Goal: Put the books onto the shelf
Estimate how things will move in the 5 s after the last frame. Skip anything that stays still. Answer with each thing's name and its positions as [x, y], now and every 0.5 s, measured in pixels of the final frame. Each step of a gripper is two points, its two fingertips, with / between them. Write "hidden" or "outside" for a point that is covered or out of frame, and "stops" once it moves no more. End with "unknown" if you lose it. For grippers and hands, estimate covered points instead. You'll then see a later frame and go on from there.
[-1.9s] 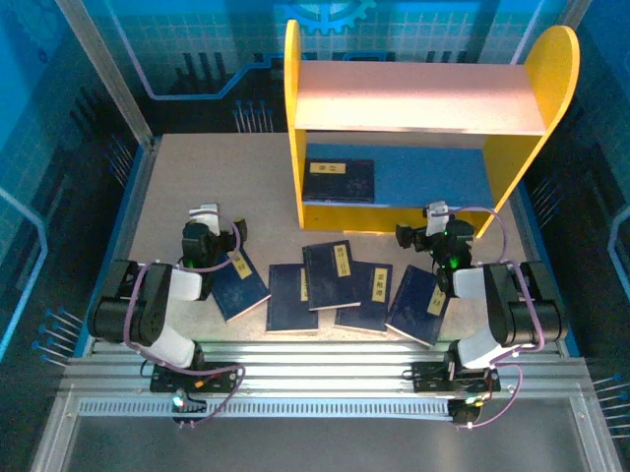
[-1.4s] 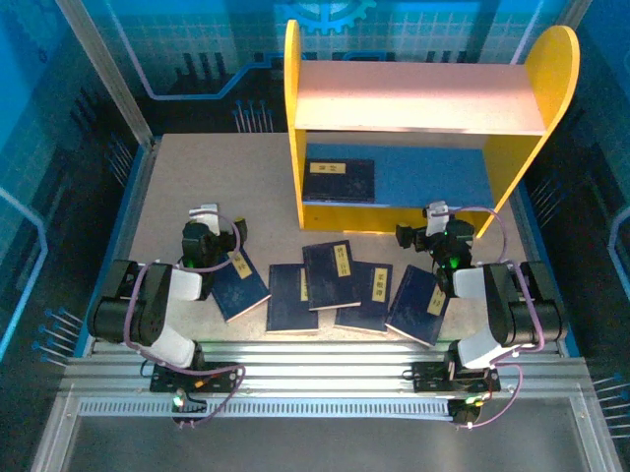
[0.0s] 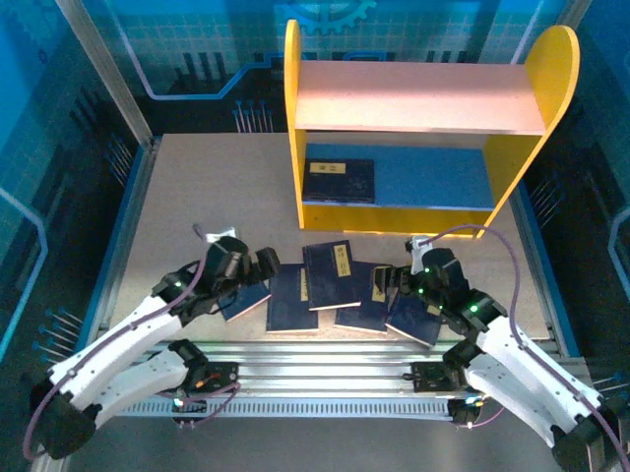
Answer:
dark blue book with yellow label: [331, 275] [331, 275] [331, 275] [331, 275] [332, 272] [334, 267] [336, 263] [333, 262] [301, 251] [283, 225] [266, 199]
robot's left gripper: [239, 270]/[272, 258] [277, 290]/[310, 282] [294, 292]/[326, 284] [303, 291]/[334, 282] [308, 291]/[336, 283] [323, 268]/[345, 264] [324, 271]/[335, 270] [329, 268]/[332, 268] [278, 254]/[281, 254] [239, 228]/[242, 227] [248, 209]/[250, 208]
robot's right gripper: [379, 269]/[407, 264] [361, 283]/[378, 280] [352, 277]/[363, 275] [349, 279]/[358, 278] [348, 279]/[356, 278] [348, 279]/[356, 278] [347, 280]/[356, 279] [347, 281]/[360, 279] [350, 263]/[365, 259] [299, 271]/[315, 262] [280, 259]/[294, 252]

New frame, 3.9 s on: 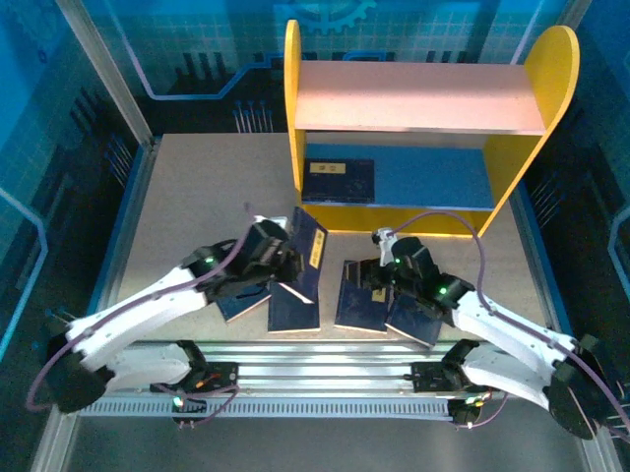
dark blue book with yellow label: [304, 256] [287, 230] [269, 204] [265, 185] [267, 180] [268, 182] [280, 194] [307, 233] [310, 260] [315, 253] [319, 249]
robot's left gripper: [295, 262]/[298, 262] [230, 234]/[232, 233] [246, 212]/[248, 211] [266, 202]/[268, 202] [266, 200]/[268, 200] [266, 201]/[268, 201] [225, 195]/[253, 185] [233, 211]/[261, 206] [267, 243]/[289, 241] [281, 245]/[295, 245] [289, 244]/[291, 244]
robot's right gripper: [349, 266]/[364, 262] [315, 271]/[330, 264] [281, 262]/[296, 255] [283, 234]/[290, 234] [284, 224]/[287, 226] [286, 222]/[286, 223] [304, 226]/[305, 226] [339, 256]/[339, 255] [345, 277]/[345, 277] [349, 271]/[349, 271] [352, 267]/[352, 267]

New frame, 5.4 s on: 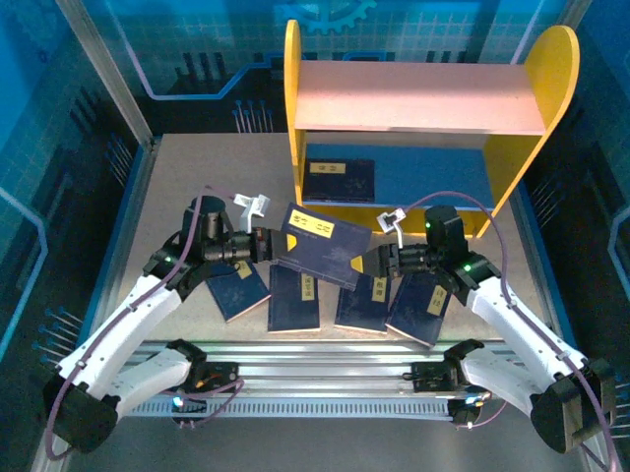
dark blue book with yellow label: [323, 247] [324, 237] [325, 228] [340, 217] [351, 204] [350, 191] [348, 179] [346, 176] [341, 174] stops
robot's left gripper: [293, 240]/[295, 241] [298, 229]/[299, 229] [298, 226]/[299, 225] [293, 225]/[301, 224] [272, 232]/[286, 229] [260, 238]/[275, 234] [258, 241]/[273, 237] stops
robot's right gripper: [353, 263]/[355, 262] [354, 263]/[359, 264] [355, 255]/[357, 256] [368, 245]/[368, 245] [384, 230]/[384, 230] [380, 207]/[381, 207] [377, 201]/[378, 201] [375, 195]/[376, 195] [369, 194]/[370, 194] [367, 191]/[368, 192] [364, 188]/[369, 189]

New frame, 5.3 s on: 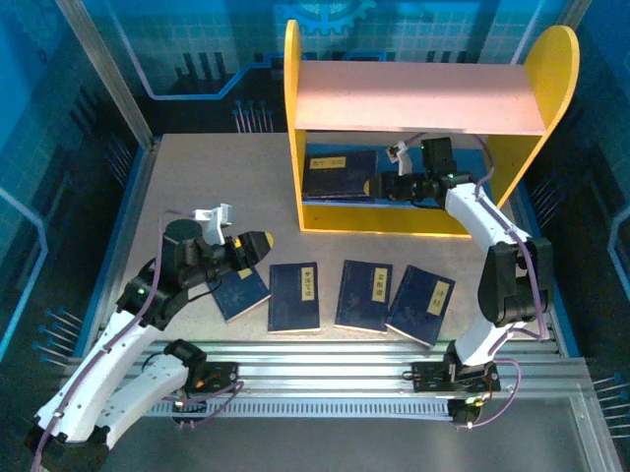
robot's left gripper: [256, 242]/[271, 238] [255, 242]/[270, 238] [255, 242]/[270, 238] [256, 242]/[271, 238] [256, 242]/[271, 238] [256, 242]/[271, 238] [256, 242]/[271, 238] [254, 241]/[271, 238] [253, 244]/[271, 240] [256, 273]/[275, 265] [265, 307]/[285, 299]
robot's right gripper: [365, 189]/[371, 190] [365, 192]/[376, 193] [365, 191]/[377, 192] [364, 189]/[377, 189] [362, 188]/[375, 189] [361, 187]/[375, 187] [361, 187]/[375, 187] [360, 187]/[375, 187] [365, 186]/[381, 186] [369, 229]/[386, 226] [340, 295]/[355, 290]

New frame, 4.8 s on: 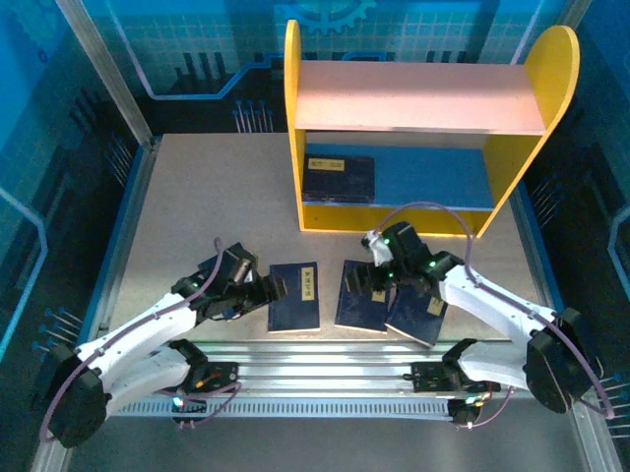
dark blue book with yellow label: [293, 297] [293, 297] [293, 297] [294, 296] [296, 295] [299, 289] [301, 285] [302, 282] [279, 253] [245, 223] [247, 211]
robot's left gripper: [263, 300]/[282, 292] [263, 310]/[283, 302] [262, 313]/[283, 305] [266, 311]/[286, 303] [274, 309]/[292, 303] [283, 296]/[300, 290] [290, 291]/[301, 287] [292, 290]/[294, 289] [275, 267]/[277, 267] [239, 235]/[241, 233] [253, 227]/[255, 225]
robot's right gripper: [349, 281]/[365, 277] [327, 301]/[341, 295] [314, 297]/[326, 293] [315, 299]/[324, 295] [316, 297]/[323, 294] [318, 293]/[325, 290] [318, 293]/[325, 290] [317, 293]/[326, 289] [319, 287]/[332, 282] [314, 258]/[329, 256] [301, 241]/[314, 244]

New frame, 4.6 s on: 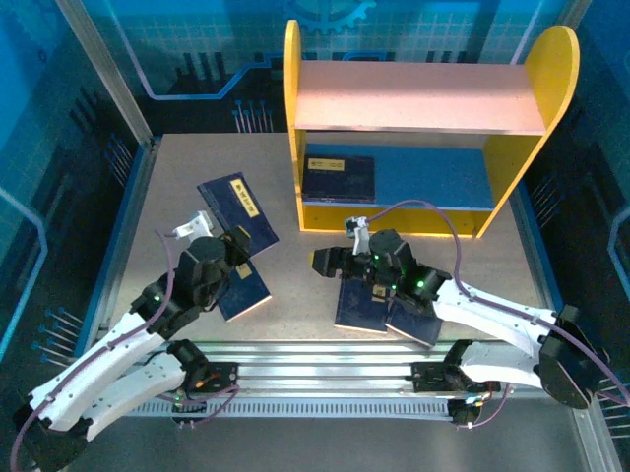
dark blue book with yellow label: [238, 217] [249, 209] [261, 201] [262, 201] [261, 202] [276, 200] [292, 215] [298, 224] [301, 230] stops
robot's left gripper: [239, 231]/[242, 230] [255, 227]/[257, 225] [265, 220]/[266, 219] [268, 222]/[269, 221] [264, 223]/[265, 222] [248, 220]/[263, 210] [234, 224]/[253, 215] [256, 231]/[274, 225] [266, 227]/[274, 226] stops
robot's right gripper: [311, 255]/[326, 255] [299, 239]/[311, 243] [286, 238]/[295, 246] [287, 231]/[291, 239] [289, 229]/[289, 230] [303, 221]/[303, 222] [320, 230]/[320, 230] [333, 239]/[333, 239] [336, 240]/[336, 240] [336, 242]/[337, 243] [332, 251]/[335, 253]

